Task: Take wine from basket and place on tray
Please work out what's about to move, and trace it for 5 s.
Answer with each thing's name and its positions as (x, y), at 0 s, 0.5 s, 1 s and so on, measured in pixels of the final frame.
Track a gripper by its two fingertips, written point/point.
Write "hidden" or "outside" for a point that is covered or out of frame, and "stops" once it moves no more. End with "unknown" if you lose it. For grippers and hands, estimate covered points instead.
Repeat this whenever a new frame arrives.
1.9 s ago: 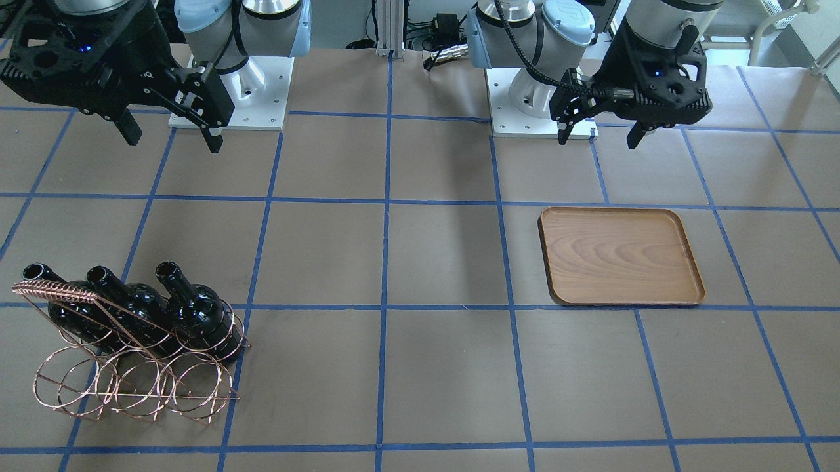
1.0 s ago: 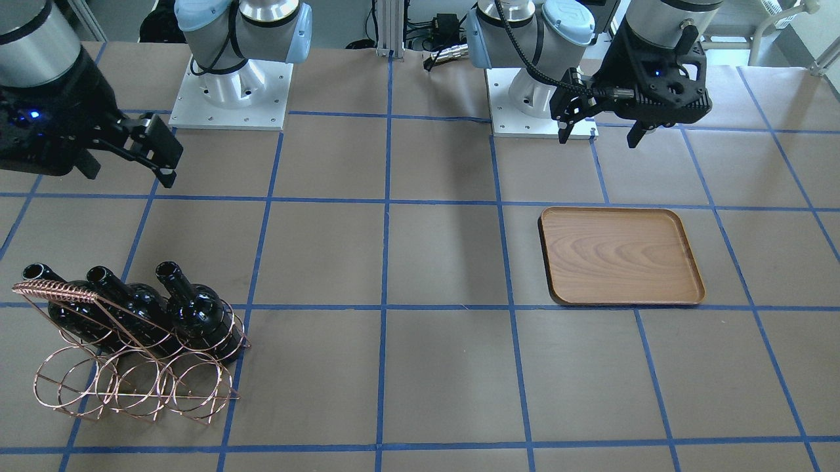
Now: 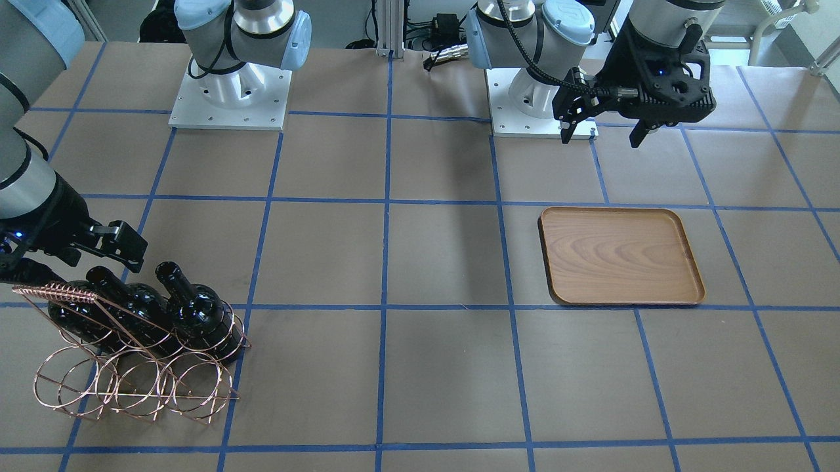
dark wine bottle: (140, 312) (140, 312) (140, 312) (135, 306) (128, 298) (149, 282) (231, 249) (314, 217) (376, 214) (421, 235) (440, 244)
robot's left gripper: (629, 144)/(566, 141) (629, 144)/(566, 141) (630, 144)/(566, 141) (629, 144)/(566, 141) (628, 145)/(565, 141) (627, 145)/(563, 142) (627, 145)/(564, 141) (633, 142)/(570, 140) (661, 142)/(598, 141) (690, 146)/(628, 145) (690, 145)/(629, 145)
robot's right gripper: (137, 265)/(77, 259) (134, 278)/(81, 272) (129, 285)/(91, 281) (124, 287)/(103, 285) (118, 287)/(96, 285) (91, 229)/(66, 227) (123, 109)/(96, 104) (274, 118)/(250, 113) (424, 180)/(403, 176) (450, 200)/(431, 195) (450, 208)/(432, 203)

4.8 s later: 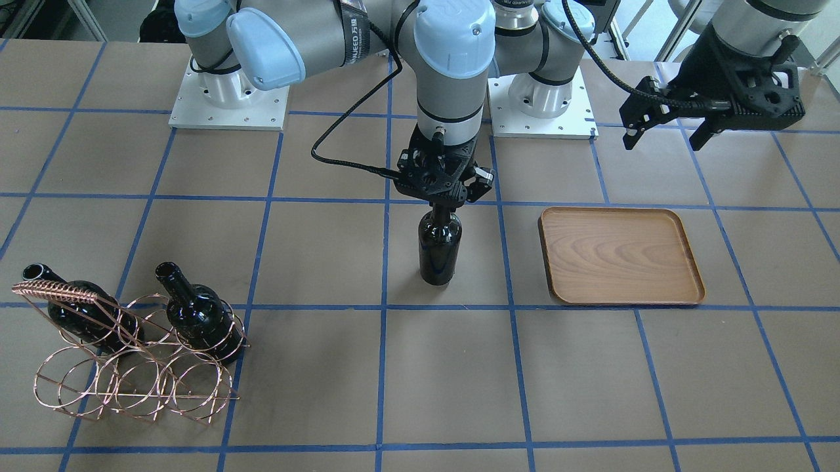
dark wine bottle: (440, 244) (441, 245) (442, 245) (442, 245) (442, 245) (442, 245) (442, 245) (445, 245) (473, 240) (501, 235) (540, 231)
robot's left gripper: (690, 146)/(629, 146) (691, 145)/(629, 146) (676, 148)/(614, 148) (600, 154)/(536, 152) (531, 173)/(468, 166) (496, 205)/(437, 196) (480, 224)/(428, 214) (469, 223)/(430, 215) (458, 220)/(439, 216) (478, 209)/(458, 205) (579, 199)/(557, 195)
robot's right gripper: (450, 207)/(432, 202) (462, 210)/(419, 199) (414, 214)/(353, 210) (289, 187)/(218, 191) (248, 171)/(176, 174) (228, 160)/(156, 160) (214, 152)/(143, 151) (203, 151)/(131, 148) stops

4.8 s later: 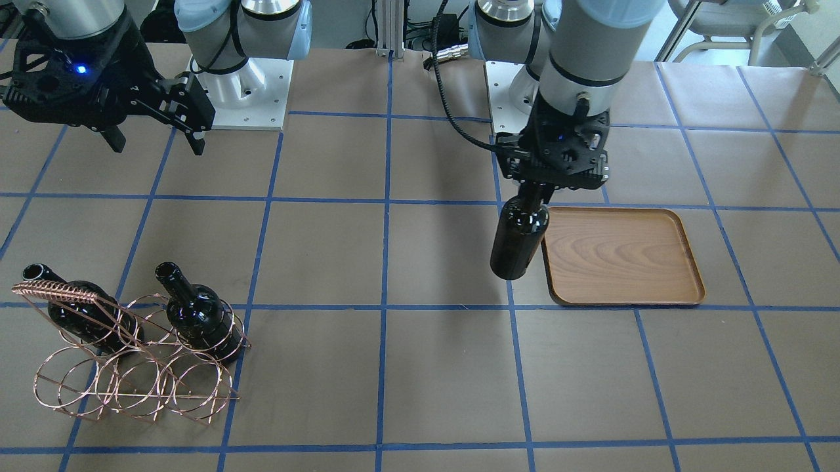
dark wine bottle: (520, 232) (579, 230) (637, 227) (649, 227) stops
robot's left gripper: (541, 200)/(519, 196) (644, 196)/(622, 192) (693, 198)/(673, 194) (694, 204)/(675, 200) (688, 206)/(669, 201) (715, 199)/(663, 190) (714, 175)/(656, 171) (642, 159)/(581, 156) (587, 143)/(523, 136) (580, 132)/(516, 124) (580, 130)/(516, 122)
robot's right gripper: (199, 151)/(125, 148) (199, 145)/(125, 141) (191, 112)/(115, 107) (188, 64)/(109, 59) (194, 70)/(117, 67) (198, 87)/(121, 85) (193, 91)/(115, 89) (190, 97)/(112, 95) stops

